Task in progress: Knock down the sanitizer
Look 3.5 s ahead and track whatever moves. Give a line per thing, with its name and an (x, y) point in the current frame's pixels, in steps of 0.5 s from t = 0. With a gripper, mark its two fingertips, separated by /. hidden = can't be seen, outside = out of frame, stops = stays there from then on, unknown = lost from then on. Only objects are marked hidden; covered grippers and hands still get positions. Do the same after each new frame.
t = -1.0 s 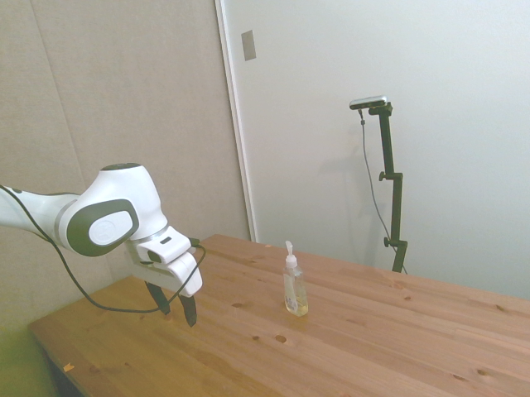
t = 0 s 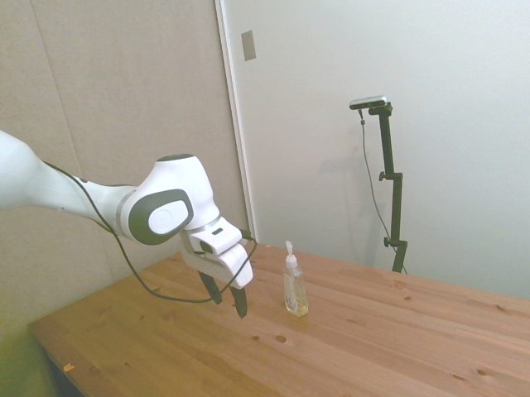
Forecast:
clear sanitizer pump bottle: (295, 285) (295, 285) (295, 285) (295, 285) (298, 285) (313, 287) (322, 289) (322, 289)
gripper: (240, 311)/(219, 299) (265, 303)/(244, 292) (265, 295)/(252, 288) (269, 291)/(266, 289) (286, 280)/(286, 280) (311, 277)/(311, 277) (320, 272)/(320, 272) (311, 273)/(311, 273)

